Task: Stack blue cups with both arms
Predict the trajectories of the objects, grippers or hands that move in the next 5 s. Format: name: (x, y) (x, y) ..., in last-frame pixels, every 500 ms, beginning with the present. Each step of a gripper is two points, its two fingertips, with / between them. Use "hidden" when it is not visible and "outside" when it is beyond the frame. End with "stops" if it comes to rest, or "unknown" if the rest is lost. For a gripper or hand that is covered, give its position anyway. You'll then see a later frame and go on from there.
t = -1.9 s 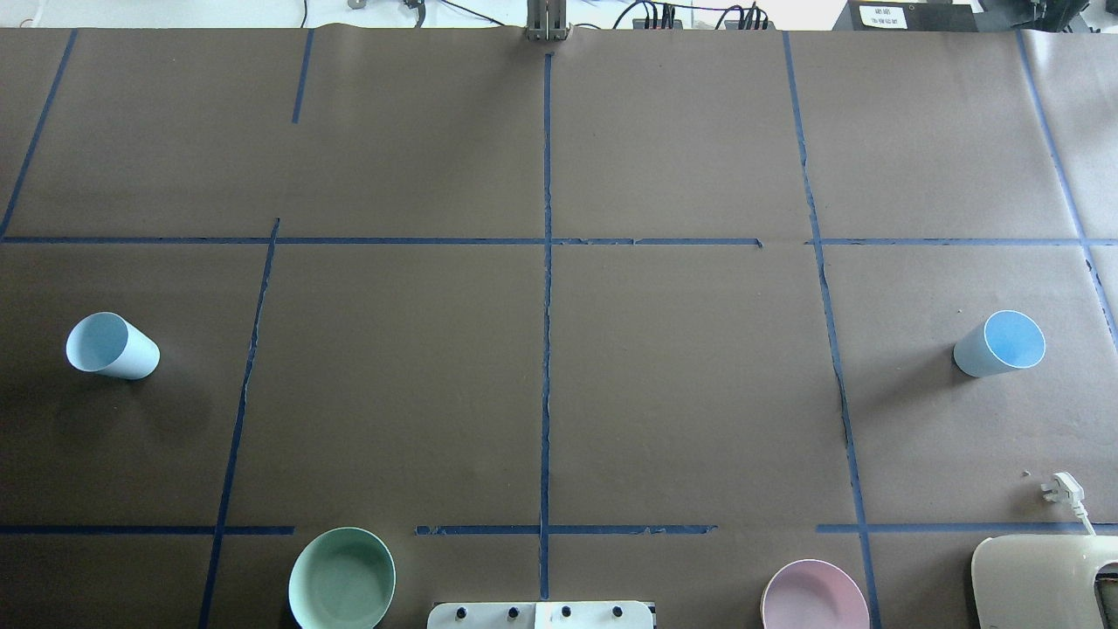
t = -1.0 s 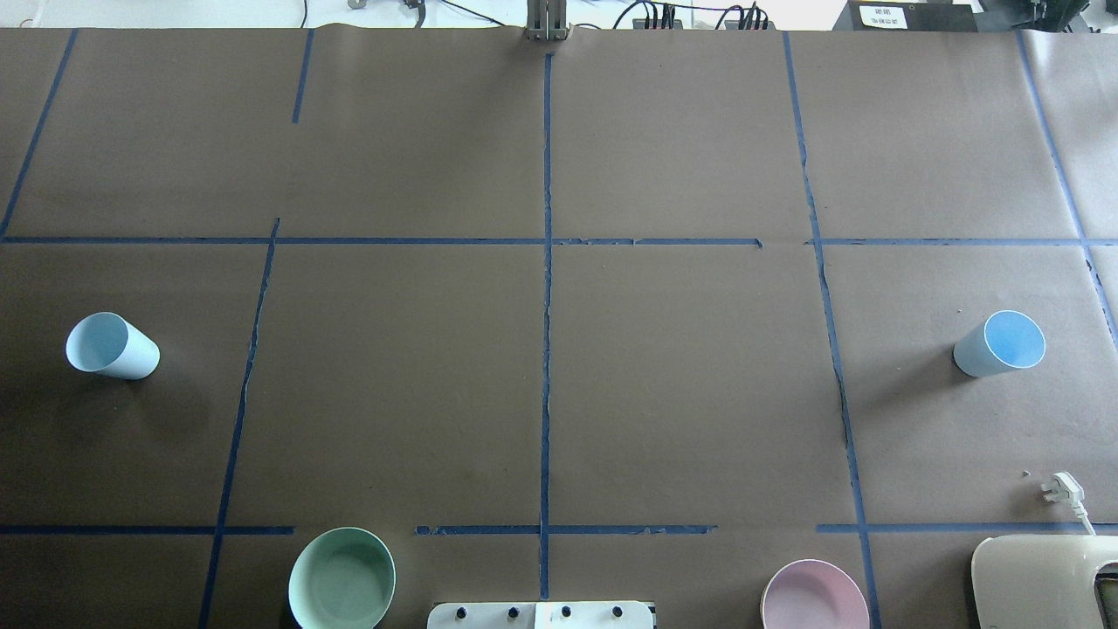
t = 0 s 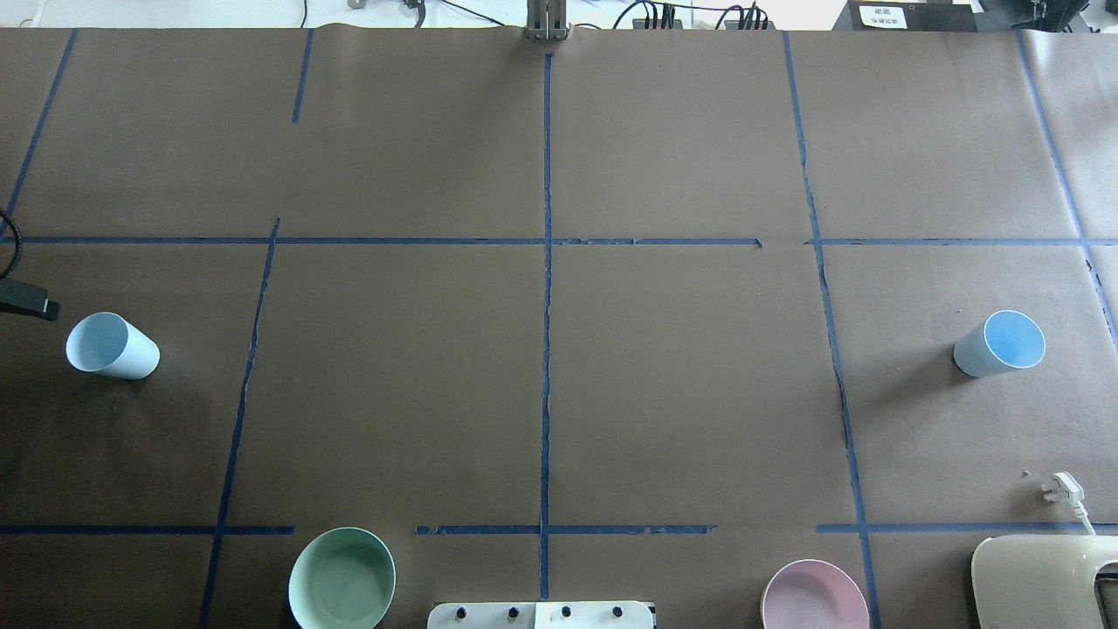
pale blue cup: (112, 346) (112, 346) (140, 336) (171, 324) (307, 279) (489, 286) (549, 309) stops
left gripper: (56, 313)/(0, 316) (98, 343)/(35, 348) (130, 338)/(89, 341) (161, 329)/(147, 329) (297, 287)/(284, 287) (471, 297)/(460, 296) (523, 314)/(497, 315) (507, 305)/(448, 308) (335, 275)/(258, 269) (124, 243)/(47, 224) outside

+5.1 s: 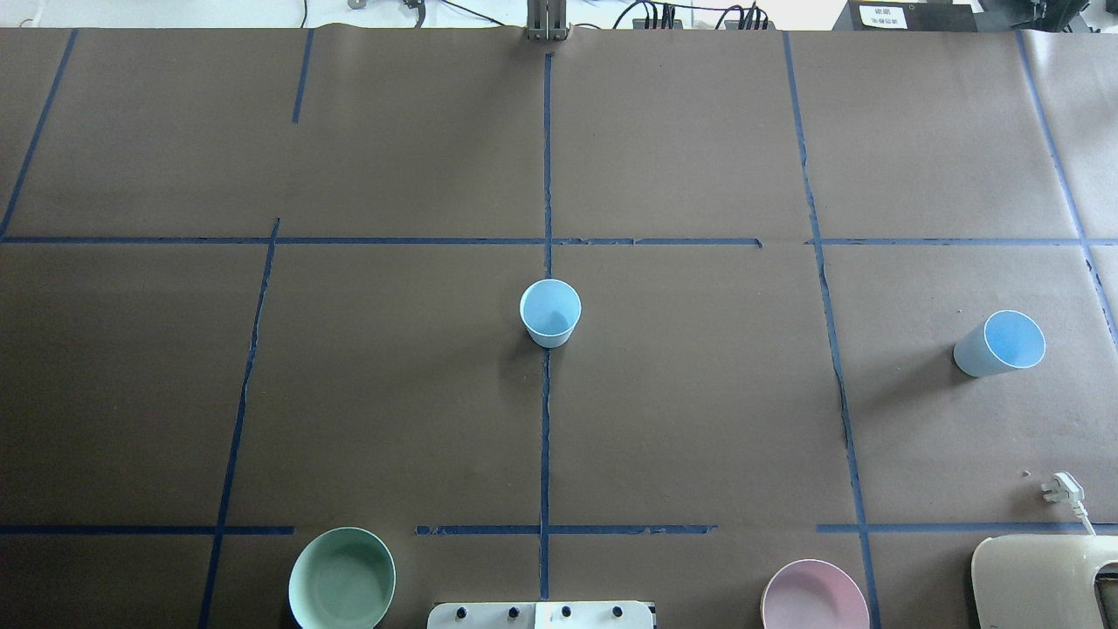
blue cup: (999, 344) (999, 344) (999, 344) (999, 344) (974, 327) (867, 301) (697, 285) (605, 286) (564, 292) (551, 301) (552, 309)
right gripper: outside (1043, 316)/(1111, 313) (1022, 336)/(1081, 333) (1005, 337)/(1045, 335) (990, 322)/(1004, 322) (885, 297)/(897, 297) (718, 286)/(730, 287) (624, 290)/(637, 292) (584, 297)/(596, 297) (561, 301)/(600, 302) (598, 291)/(667, 292)

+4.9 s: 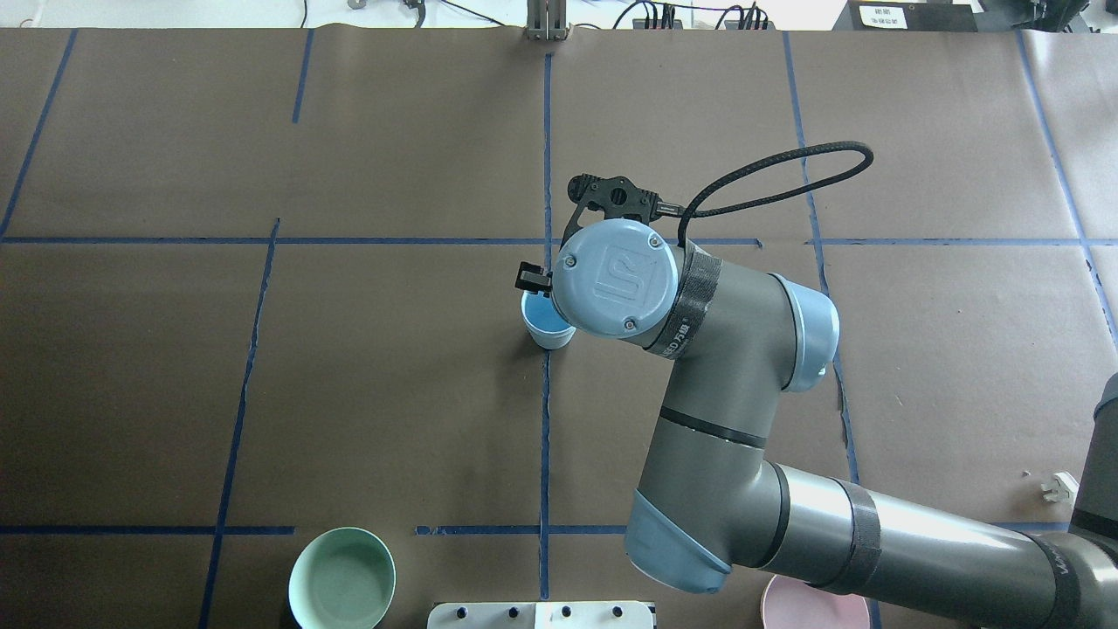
right gripper: (552, 304)/(620, 306) (728, 255)/(798, 252) (904, 207)/(975, 199) outside outside outside outside outside outside outside outside

